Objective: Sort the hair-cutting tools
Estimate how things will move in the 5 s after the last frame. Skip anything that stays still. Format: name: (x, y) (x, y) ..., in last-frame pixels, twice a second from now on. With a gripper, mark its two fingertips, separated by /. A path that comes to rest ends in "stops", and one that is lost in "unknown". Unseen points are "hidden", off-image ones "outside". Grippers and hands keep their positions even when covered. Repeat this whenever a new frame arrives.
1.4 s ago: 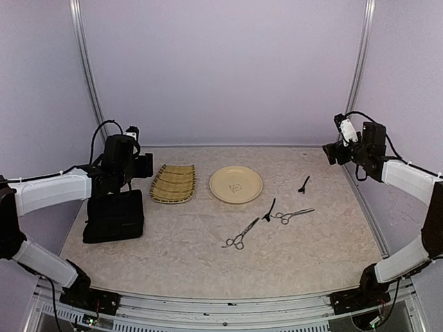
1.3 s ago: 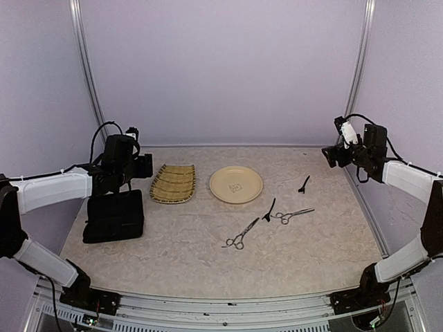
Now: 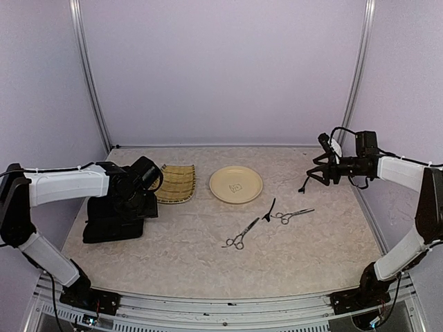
black zip tool case: (114, 216) (114, 217) (115, 218) (122, 222) (150, 234) (185, 245) (195, 248) stops
robot's left gripper: (138, 216)/(155, 214) (132, 224)/(148, 222) (137, 228)/(144, 228) (145, 232)/(145, 232) (186, 250)/(187, 250) (224, 258)/(224, 258) (231, 259)/(240, 261) (223, 191)/(242, 197) (198, 160)/(214, 164) (186, 143)/(209, 144) (185, 142)/(208, 143)
robot's right gripper: (308, 173)/(314, 162) (302, 178)/(307, 167) (302, 180)/(307, 168) (301, 182)/(305, 171) (300, 182)/(305, 170) (301, 180)/(305, 169) (300, 180)/(305, 169) (295, 172)/(299, 161) (284, 192)/(285, 181) (277, 197)/(274, 187) (279, 205)/(275, 198)

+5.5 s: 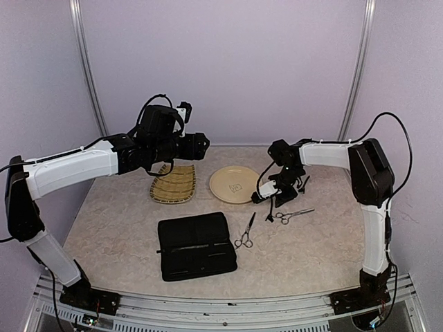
black hair clip: (271, 211) (266, 211) (263, 212) (266, 212) (231, 212) (183, 239) (160, 252) (159, 258) (161, 258) (165, 259) (167, 259)
robot's left gripper: (186, 142)/(208, 144) (187, 142)/(209, 144) (190, 143)/(210, 145) (214, 156)/(230, 167) (175, 170)/(189, 176) (137, 179)/(154, 180) (132, 176)/(150, 176) (132, 176)/(149, 177) (132, 176)/(149, 177) (132, 176)/(150, 176) (135, 178)/(153, 179)
robot's right gripper: (277, 207)/(271, 198) (273, 208)/(270, 203) (275, 212)/(275, 211) (279, 214)/(278, 213) (250, 212)/(250, 212) (198, 246)/(198, 245) (176, 258)/(176, 258) (175, 262)/(175, 262) (177, 260)/(177, 259) (181, 261)/(181, 261) (185, 263)/(184, 259)

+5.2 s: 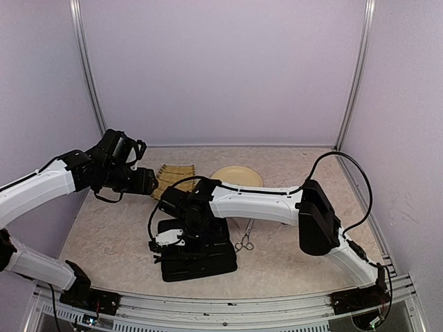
black hair clip: (168, 259) (168, 259) (170, 259) (172, 259) (175, 259) (179, 259) (183, 258) (187, 258) (192, 257) stops
robot's left gripper: (140, 184)/(158, 185) (148, 223)/(163, 226) (149, 255)/(163, 262) (151, 257)/(159, 263) (155, 258)/(160, 262) (160, 262)/(161, 263) (169, 262)/(170, 263) (176, 262)/(176, 262) (183, 262)/(184, 262) (183, 263)/(189, 267) (182, 215)/(193, 223)
robot's right gripper: (187, 263)/(186, 254) (220, 234)/(218, 224) (237, 240)/(234, 233) (236, 238)/(234, 232) (236, 238)/(234, 232) (236, 237)/(235, 234) (248, 257)/(247, 255) (244, 257)/(243, 255) (244, 259)/(243, 257) (244, 260)/(244, 258) (252, 225)/(252, 222)

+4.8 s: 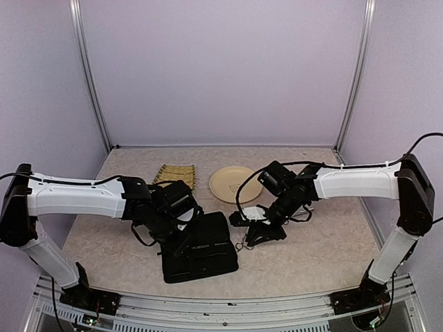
black hair clip: hidden (304, 185) (304, 185) (304, 185) (304, 185) (304, 185) (304, 185) (299, 184) (299, 182) (279, 182) (259, 199)
robot's left gripper: (179, 246)/(189, 253) (183, 170)/(195, 180) (177, 170)/(188, 180) (142, 142)/(160, 139) (175, 158)/(191, 157) (187, 165)/(203, 164) (185, 172)/(202, 171) (185, 176)/(202, 176) (184, 176)/(201, 177) (180, 209)/(187, 209) (177, 241)/(177, 241)
robot's right gripper: (249, 245)/(248, 241) (264, 193)/(266, 181) (268, 180)/(279, 157) (284, 184)/(291, 172) (304, 187)/(312, 181) (303, 184)/(311, 179) (301, 190)/(308, 187) (304, 192)/(306, 191) (308, 189)/(308, 189) (294, 178)/(295, 178) (280, 188)/(280, 188)

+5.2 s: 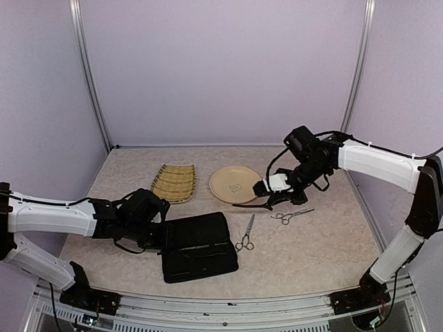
black hair clip: (253, 206) (247, 240) (240, 254) (234, 257) (231, 258) (228, 259) (225, 260) (223, 261) (220, 263) (211, 266) (205, 267)
robot's left gripper: (175, 242)/(175, 242) (176, 247)/(176, 247) (157, 225)/(169, 223) (154, 232)/(162, 230) (156, 237)/(163, 236) (167, 257)/(168, 257) (169, 267)/(170, 267) (174, 265)/(174, 265) (176, 265)/(176, 265) stops
robot's right gripper: (270, 204)/(270, 203) (260, 236)/(259, 236) (251, 246)/(251, 246) (247, 247)/(247, 247) (246, 249)/(246, 248) (241, 250)/(241, 250) (239, 252)/(238, 252) (236, 254)/(236, 254) (232, 256)/(231, 256) (225, 263)/(224, 263) (223, 263)/(223, 262)

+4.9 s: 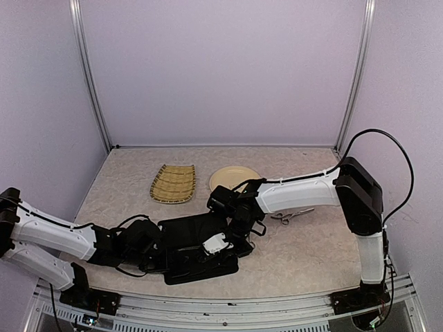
black hair clip: (206, 267) (205, 268) (205, 268) (205, 268) (204, 268) (201, 269) (197, 270) (193, 271) stops
robot's left gripper: (178, 265)/(178, 265) (179, 265)/(179, 265) (179, 264)/(179, 264) (179, 264)/(179, 264) (179, 264)/(179, 264) (179, 264)/(179, 264) (180, 264)/(181, 264) (180, 264)/(180, 264) (180, 263)/(180, 263) (174, 245)/(176, 245) (165, 177)/(184, 178)
robot's right gripper: (223, 263)/(223, 263) (223, 261)/(223, 261) (228, 258)/(228, 257) (230, 256)/(230, 256) (226, 258)/(226, 258) (222, 260)/(222, 259) (218, 263)/(217, 262) (212, 266)/(212, 266) (211, 269)/(209, 265) (221, 260)/(218, 253) (247, 194)/(247, 182)

